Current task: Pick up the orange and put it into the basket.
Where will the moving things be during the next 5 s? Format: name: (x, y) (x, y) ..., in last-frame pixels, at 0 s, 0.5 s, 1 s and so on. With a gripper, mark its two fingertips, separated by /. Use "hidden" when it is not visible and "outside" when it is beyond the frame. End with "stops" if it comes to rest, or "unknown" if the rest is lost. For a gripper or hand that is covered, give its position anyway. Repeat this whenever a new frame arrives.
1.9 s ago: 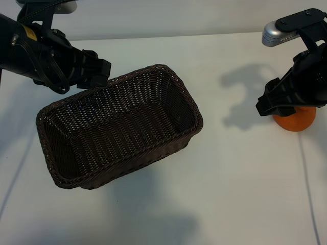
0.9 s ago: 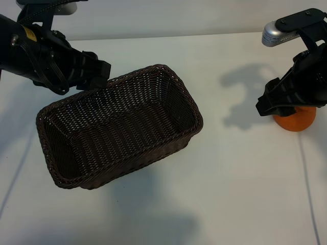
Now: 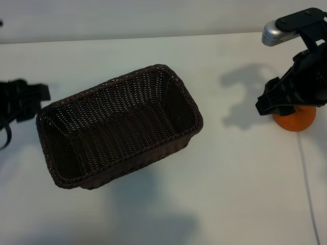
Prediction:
dark brown wicker basket: (120, 127) (120, 127) (120, 127) (120, 127) (120, 127) (120, 127) (120, 127) (120, 127) (122, 124) (118, 105) (124, 81)
robot's left gripper: (6, 112)/(37, 105) (5, 142)/(34, 130) (32, 147)/(59, 136) (30, 151)/(57, 140) (32, 154)/(59, 143) (41, 156)/(67, 146) (45, 161)/(69, 151) (52, 167)/(74, 157) (62, 156)/(70, 152) (48, 133)/(54, 130) (60, 104)/(66, 100)

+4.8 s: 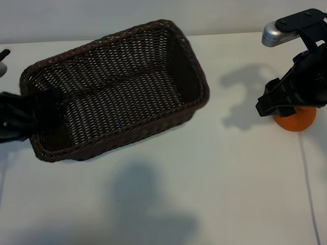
dark brown wicker basket: (115, 92) (144, 60) (170, 76) (172, 85) (172, 87) (171, 90) stops
robot's left gripper: (53, 121)/(58, 117) (81, 74)/(87, 72) (115, 90)/(121, 88) (116, 92)/(122, 90) (115, 97)/(121, 95) (107, 104)/(130, 97) (85, 85)/(112, 80) (8, 69)/(39, 64) outside outside outside
robot's right gripper: (262, 110)/(287, 101) (262, 112)/(287, 102) (262, 112)/(287, 103) (263, 112)/(287, 102) (263, 112)/(287, 102) (263, 112)/(287, 102) (263, 112)/(287, 103) (263, 112)/(287, 103) (263, 112)/(287, 103) (260, 103)/(285, 94) (275, 90)/(303, 83)

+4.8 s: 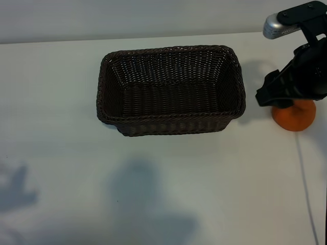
orange: (294, 112) (294, 112) (294, 112) (294, 112) (294, 112) (294, 113) (294, 113) (294, 114) (302, 80) (270, 47) (213, 62)
robot's right gripper: (262, 99)/(288, 90) (295, 84)/(323, 79) (290, 100)/(316, 95) (288, 103)/(314, 98) (293, 101)/(318, 98) (286, 107)/(310, 104) (285, 108)/(309, 105) (299, 111)/(303, 111) (315, 62)/(320, 62) (271, 33)/(275, 32) (198, 62)/(202, 61)

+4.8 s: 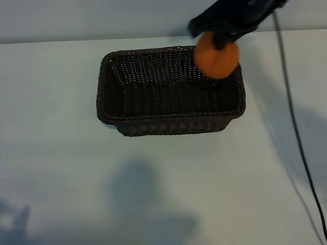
orange: (217, 55) (209, 73) (201, 90) (194, 104) stops
robot's right gripper: (217, 45)/(221, 43) (192, 83)/(196, 81) (190, 91)/(195, 89) (174, 65)/(196, 56) (242, 29)/(265, 23) outside outside outside outside outside outside

